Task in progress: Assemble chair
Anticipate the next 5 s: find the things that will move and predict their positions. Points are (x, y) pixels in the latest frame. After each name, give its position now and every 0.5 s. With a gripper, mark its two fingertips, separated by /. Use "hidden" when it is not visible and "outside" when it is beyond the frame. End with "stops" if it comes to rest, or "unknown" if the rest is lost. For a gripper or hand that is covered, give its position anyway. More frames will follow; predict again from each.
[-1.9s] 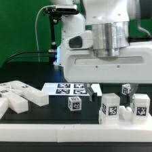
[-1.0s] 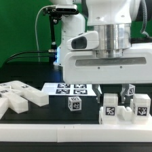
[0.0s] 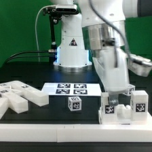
white chair seat: (123, 119) (121, 119) (121, 119) (121, 119) (121, 119) (121, 119) (121, 119) (121, 118) (122, 118) (121, 119) (120, 118)
white chair leg: (109, 108) (106, 107) (106, 108) (106, 108) (106, 108) (106, 108) (107, 107) (107, 107) (108, 107) (107, 107) (106, 106)
white chair leg: (139, 106) (137, 109) (138, 109) (138, 109) (138, 109) (138, 109) (138, 109) (138, 108) (138, 107) (138, 108) (137, 108)
gripper: (111, 100)/(113, 104) (112, 100)/(110, 106) (115, 86)/(118, 95) (117, 86)/(120, 96) (110, 84)/(128, 88) (104, 85)/(130, 85) (94, 88)/(121, 87) (91, 105)/(118, 106) (93, 121)/(119, 122) (98, 121)/(109, 122) (98, 121)/(100, 121)

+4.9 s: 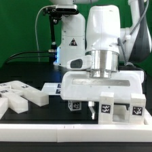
white chair seat: (120, 119) (120, 113) (119, 106) (118, 101) (117, 97) (117, 93) (118, 92) (120, 94) (117, 97) (115, 100) (115, 101)
white chair leg: (106, 107) (106, 102) (105, 97) (104, 93) (103, 91) (102, 89) (105, 93) (109, 101) (105, 106) (102, 111) (100, 114)
white chair leg: (137, 109) (136, 103) (135, 97) (134, 93) (134, 91) (133, 89) (135, 91) (138, 98) (134, 104) (130, 111) (129, 115)
gripper: (98, 121)/(100, 121) (98, 102)/(99, 102) (99, 101)/(101, 101) (99, 101)/(101, 101) (99, 101)/(101, 101) (95, 90)/(96, 90) (96, 90)/(97, 90) (97, 92)/(98, 92) (99, 92)/(101, 92) (94, 95)/(95, 95) (94, 97)/(96, 97)

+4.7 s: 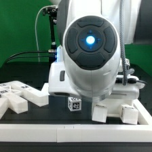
white chair leg: (100, 113) (100, 114) (100, 116) (100, 116) (99, 115) stops
white chair leg: (129, 114) (129, 115) (129, 117) (128, 118) (127, 118) stops
gripper: (93, 97)/(94, 97) (99, 99)/(100, 99) (98, 101)/(99, 101) (93, 102)/(104, 101) (86, 101)/(113, 100) (65, 82)/(93, 80) (50, 70)/(77, 68) (39, 77)/(65, 72) (35, 80)/(59, 76) (21, 84)/(40, 78) (21, 85)/(40, 79)

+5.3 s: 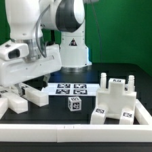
white chair back: (18, 95) (18, 95) (21, 93) (28, 75) (38, 71) (59, 62) (85, 56) (114, 57) (120, 64) (120, 68) (118, 67)
gripper: (23, 93)/(42, 87) (25, 98)/(43, 92) (29, 96)/(38, 93) (35, 80)/(44, 78) (45, 73)/(55, 72) (76, 61)/(87, 62) (79, 62)/(90, 63) (122, 62)/(135, 63) (129, 68)/(141, 69) (128, 73)/(141, 74) (126, 72)/(138, 73)

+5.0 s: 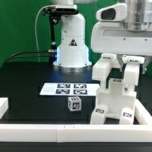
white chair seat: (116, 100) (114, 100) (111, 102) (107, 104) (105, 104) stops
white chair leg: (99, 115) (98, 115) (95, 117) (93, 120) (93, 121) stops
white chair leg: (127, 118) (126, 119) (124, 120) (122, 121) stops
white chair back: (118, 67) (117, 71) (113, 76) (109, 81) (106, 86) (105, 87) stops
gripper: (126, 72)/(138, 73) (126, 77)/(138, 78) (126, 82)/(138, 83) (116, 84)/(139, 86) (114, 84)/(143, 86) (121, 60)/(150, 61) (123, 63)/(151, 64) (127, 59)/outside (120, 63)/(141, 66) (121, 66)/(141, 69) (126, 78)/(144, 82)

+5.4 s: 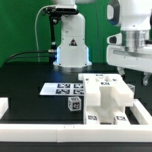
white cube nut with markers: (128, 90) (128, 90) (129, 85) (129, 80) (128, 72) (124, 61) (123, 53) (126, 52) (128, 53) (130, 54) (132, 55)
gripper: (126, 81)/(143, 84) (122, 87)/(138, 92) (122, 88)/(138, 93) (126, 89)/(135, 92) (127, 65)/(135, 66) (125, 62)/(134, 63) (119, 54)/(128, 54) (120, 52)/(129, 52) (122, 52)/(132, 52) (123, 56)/(133, 56) (121, 60)/(131, 59)

